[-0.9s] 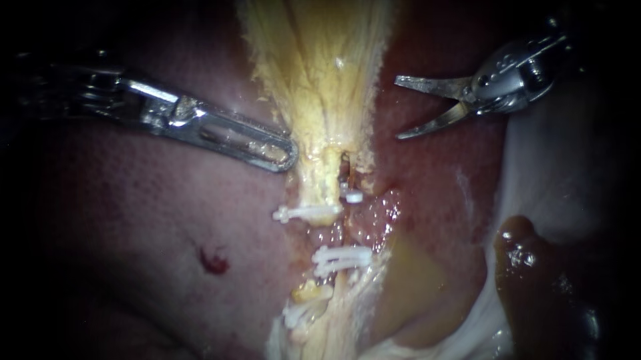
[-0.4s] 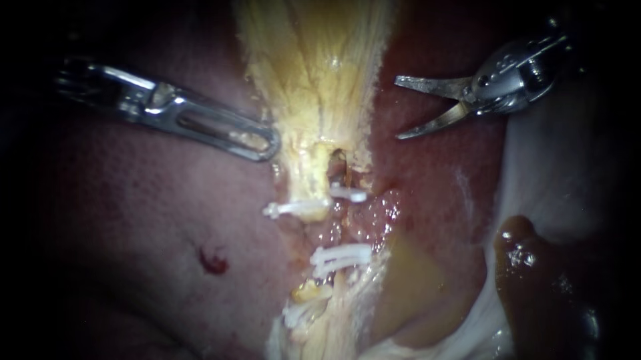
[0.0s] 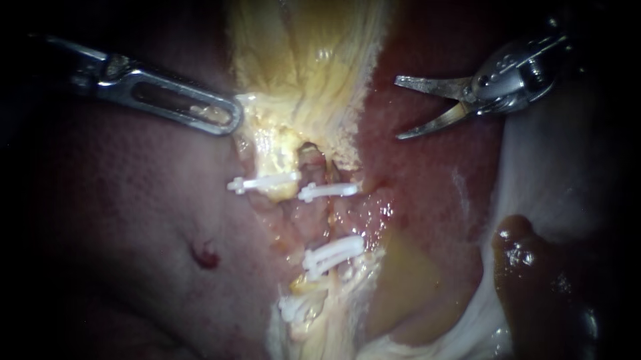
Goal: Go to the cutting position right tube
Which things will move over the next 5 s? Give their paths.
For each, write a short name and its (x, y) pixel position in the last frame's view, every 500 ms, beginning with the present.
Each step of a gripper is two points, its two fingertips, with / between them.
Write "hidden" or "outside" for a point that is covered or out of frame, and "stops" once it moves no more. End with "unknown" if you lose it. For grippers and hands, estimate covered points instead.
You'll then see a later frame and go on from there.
pair of white surgical clips: (334, 256) (334, 256) (334, 256) (334, 256) (333, 256) (333, 257) (333, 259) (333, 259) (329, 261) (320, 264) (321, 265)
right gripper: (395, 80)/(397, 137) (394, 101)/(395, 160) (375, 138)/(373, 196) (357, 175)/(352, 232) (341, 204)/(333, 260) (329, 202)/(320, 254) (314, 205)/(311, 253) (299, 211)/(306, 258) (290, 223)/(301, 276) (272, 227)/(286, 273) (264, 226)/(278, 273)

